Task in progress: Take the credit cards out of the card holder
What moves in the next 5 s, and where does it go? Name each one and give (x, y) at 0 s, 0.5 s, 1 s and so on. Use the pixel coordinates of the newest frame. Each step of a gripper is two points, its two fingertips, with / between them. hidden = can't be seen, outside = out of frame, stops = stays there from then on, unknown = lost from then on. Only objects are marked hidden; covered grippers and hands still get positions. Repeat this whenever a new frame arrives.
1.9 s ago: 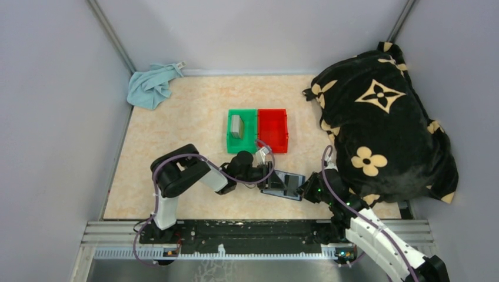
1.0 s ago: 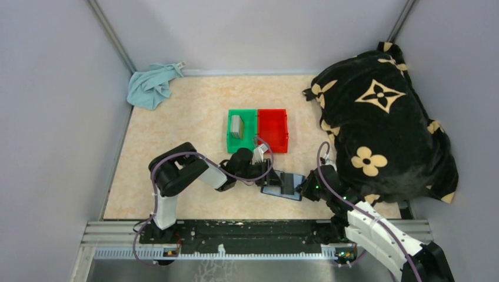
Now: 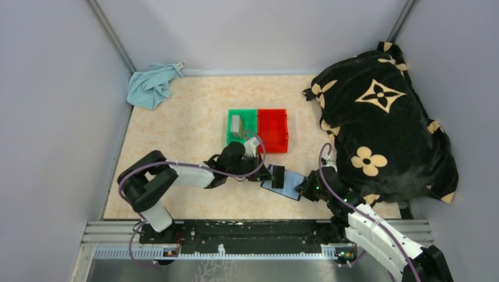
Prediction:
black card: (278, 177) (264, 169) (265, 181) (265, 180) (266, 179) (265, 177) (264, 175) (264, 174) (264, 167) (258, 142) (238, 126)
robot's left gripper: (274, 177)/(274, 177) (260, 174)/(260, 174) (259, 181)/(259, 181) (260, 180)/(260, 180) (261, 178)/(261, 179) (259, 181)/(258, 182) (257, 182)/(257, 183) (257, 183)/(257, 183) (257, 177)/(257, 177) (252, 149)/(252, 149) (236, 134)/(236, 134)
robot's right gripper: (295, 189)/(295, 189) (277, 166)/(283, 166) (271, 165)/(274, 161) (273, 168)/(273, 167) (272, 167)/(272, 167) (271, 162)/(271, 162) (272, 162)/(272, 162) (272, 161)/(272, 161) (274, 159)/(279, 156) (288, 151)/(294, 150) (287, 156)/(293, 155)

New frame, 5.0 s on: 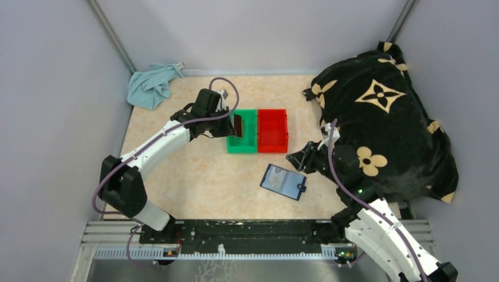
robot's left gripper: (236, 134)/(236, 134) (238, 133)/(238, 133) (240, 132)/(240, 132) (238, 133)/(238, 133) (237, 132)/(237, 132) (237, 134)/(237, 134) (237, 132)/(237, 132) (236, 131)/(236, 131) (237, 122)/(237, 122) (259, 161)/(263, 162) (263, 166)/(263, 166)
robot's right gripper: (287, 155)/(293, 155) (287, 159)/(292, 159) (288, 159)/(293, 159) (289, 161)/(294, 160) (289, 161)/(294, 160) (289, 161)/(294, 160) (289, 161)/(294, 160) (289, 161)/(294, 160) (288, 170)/(288, 170) (280, 197)/(280, 197) (287, 188)/(287, 188)

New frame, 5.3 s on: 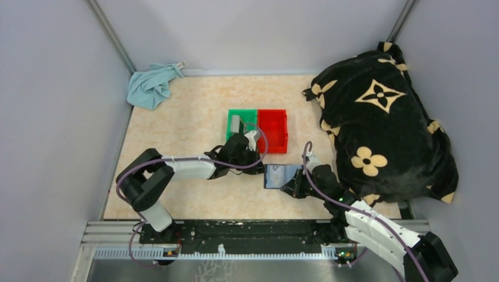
white card: (276, 176) (277, 176) (278, 176) (279, 176) (280, 176) (280, 177) (281, 176) (284, 173) (282, 165) (280, 154) (278, 150)
robot's left gripper: (267, 171)/(267, 171) (272, 175)/(272, 175) (271, 179)/(271, 179) (272, 179)/(272, 179) (273, 179)/(273, 179) (273, 180)/(273, 180) (274, 180)/(274, 180) (274, 180)/(274, 180) (271, 179)/(272, 179) (269, 170)/(272, 172) (272, 167)/(273, 169)
robot's right gripper: (281, 188)/(281, 188) (282, 177)/(282, 177) (284, 177)/(285, 177) (283, 178)/(288, 179) (282, 180)/(285, 180) (280, 180)/(281, 180) (282, 181)/(282, 181) (286, 179)/(286, 179) (292, 173)/(292, 173) (284, 162)/(284, 162) (283, 158)/(283, 158)

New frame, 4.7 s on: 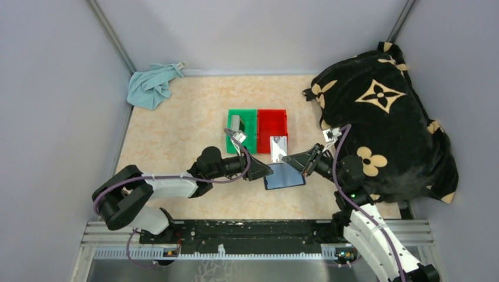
white card: (278, 149) (278, 151) (278, 153) (279, 155) (280, 159) (279, 166) (278, 162) (269, 149) (260, 136) (247, 124) (242, 126)
robot's left gripper: (271, 169)/(273, 171) (273, 166)/(274, 168) (274, 166)/(275, 168) (276, 165)/(276, 165) (277, 170)/(277, 170) (275, 176)/(275, 176) (272, 172)/(272, 173) (273, 172)/(273, 172) (258, 151)/(258, 151) (242, 129)/(242, 129) (239, 130)/(239, 130)
robot's right gripper: (283, 157)/(283, 157) (283, 160)/(283, 160) (284, 160)/(284, 160) (283, 162)/(283, 162) (282, 160)/(285, 159) (282, 153)/(282, 153) (284, 150)/(284, 150) (284, 150)/(284, 150) (286, 149)/(291, 147) (287, 151)/(292, 151) (287, 153)/(291, 152)

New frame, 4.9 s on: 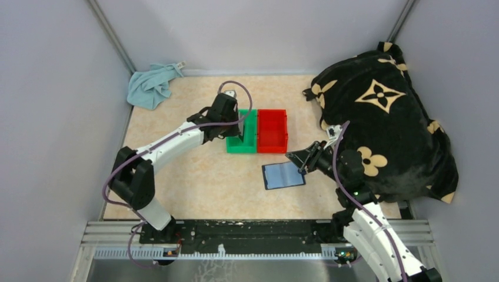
robot's left gripper: (238, 131)/(238, 131) (242, 132)/(242, 132) (239, 131)/(239, 131) (239, 131)/(239, 131) (239, 132)/(239, 132) (240, 133)/(240, 133) (239, 133)/(239, 133) (239, 133)/(239, 133) (238, 131)/(238, 131) (237, 128)/(237, 128) (249, 164)/(253, 166)
robot's right gripper: (287, 153)/(291, 152) (287, 154)/(292, 153) (287, 154)/(292, 154) (287, 154)/(292, 154) (287, 154)/(292, 154) (287, 155)/(292, 154) (287, 155)/(292, 154) (287, 155)/(292, 154) (287, 155)/(292, 155) (289, 156)/(293, 156) (285, 169)/(292, 169)

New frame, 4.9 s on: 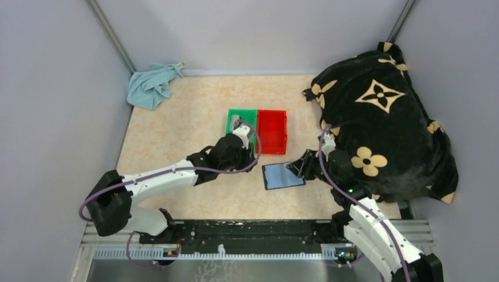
blue card holder: (284, 175) (284, 175) (284, 175) (284, 175) (280, 176) (279, 177) (279, 177) (279, 177) (274, 177) (273, 177) (269, 178)
robot's left gripper: (251, 159)/(256, 161) (245, 170)/(249, 171) (242, 170)/(246, 171) (241, 172)/(245, 172) (241, 173)/(245, 174) stops
robot's right gripper: (287, 165)/(293, 165) (274, 174)/(289, 171) (271, 178)/(286, 172) (268, 179)/(283, 173) (271, 177)/(277, 175) (266, 172)/(280, 168) (279, 173)/(297, 170) (281, 176)/(296, 173) (281, 173)/(289, 171) (278, 173)/(292, 170) (280, 175)/(285, 174)

